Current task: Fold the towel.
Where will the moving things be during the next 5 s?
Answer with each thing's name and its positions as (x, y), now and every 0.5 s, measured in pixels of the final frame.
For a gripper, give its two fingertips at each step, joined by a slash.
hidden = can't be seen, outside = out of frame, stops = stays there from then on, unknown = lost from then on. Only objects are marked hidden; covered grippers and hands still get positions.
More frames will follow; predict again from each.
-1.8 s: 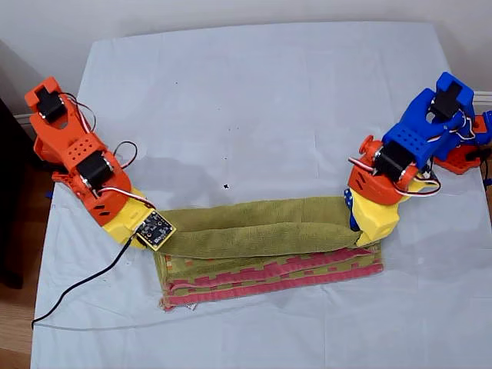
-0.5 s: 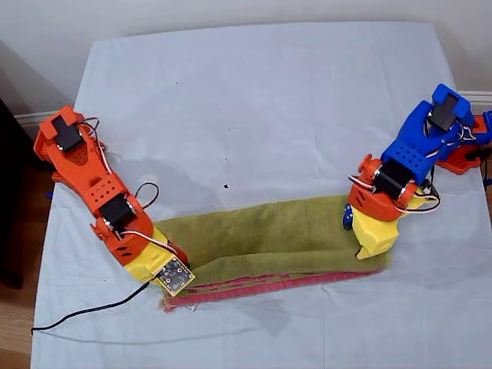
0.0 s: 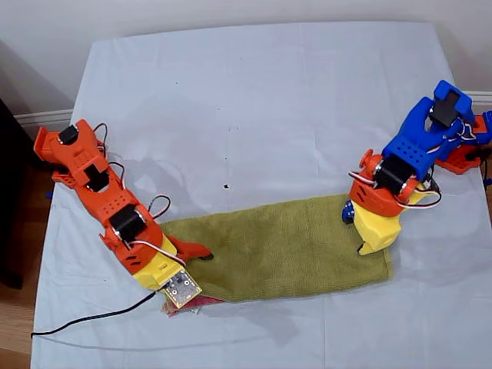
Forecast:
left gripper: (172, 283)/(212, 257) (174, 275)/(214, 257) (180, 252)/(188, 249) (164, 194)/(171, 192) (169, 187)/(176, 185) (175, 181)/(181, 177) (182, 179)/(188, 176) (190, 181)/(195, 177) (188, 185)/(193, 183) (169, 197)/(174, 196) (144, 216)/(154, 216)
right gripper: (359, 254)/(346, 223) (352, 221)/(344, 201) (340, 164)/(337, 160) (368, 82)/(365, 78) (359, 105)/(356, 101) (350, 128)/(347, 124) (354, 144)/(350, 141) (367, 156)/(362, 153) (375, 163)/(370, 161) stops

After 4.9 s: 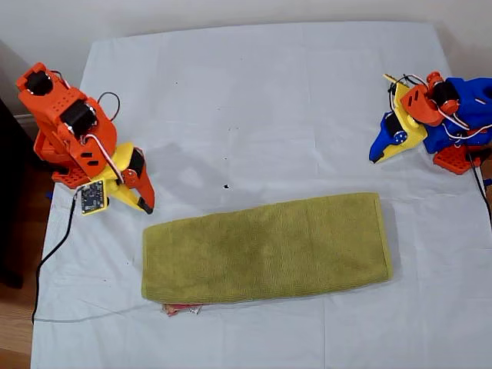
green towel with pink trim: (268, 250) (268, 250) (268, 250) (268, 250) (268, 250) (268, 250) (269, 250) (269, 249) (269, 249) (266, 248) (254, 242)
left gripper: (145, 211)/(150, 214) (144, 235)/(171, 226) (144, 259)/(193, 239) (146, 263)/(194, 241) (154, 268)/(204, 244) (157, 271)/(207, 248) (160, 269)/(204, 250) (164, 266)/(200, 251) (172, 259)/(196, 251) (178, 250)/(187, 249) (167, 233)/(173, 233)

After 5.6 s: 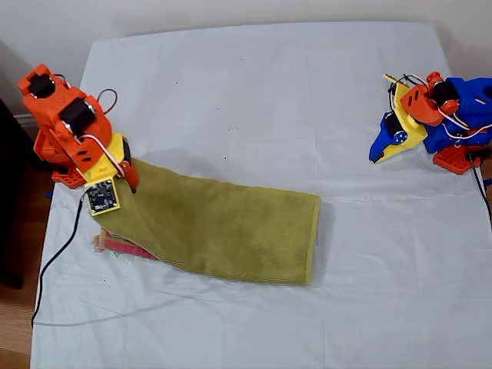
green towel with pink trim: (208, 226) (220, 226) (240, 230) (245, 232) stops
left gripper: (128, 192)/(135, 192) (167, 193)/(173, 193) (222, 209)/(228, 208) (243, 220)/(267, 220) (246, 218)/(290, 217) (238, 196)/(262, 195) (217, 171)/(223, 172) (189, 161)/(195, 162) (161, 151)/(166, 152) (151, 146)/(156, 148) (151, 148)/(155, 149)

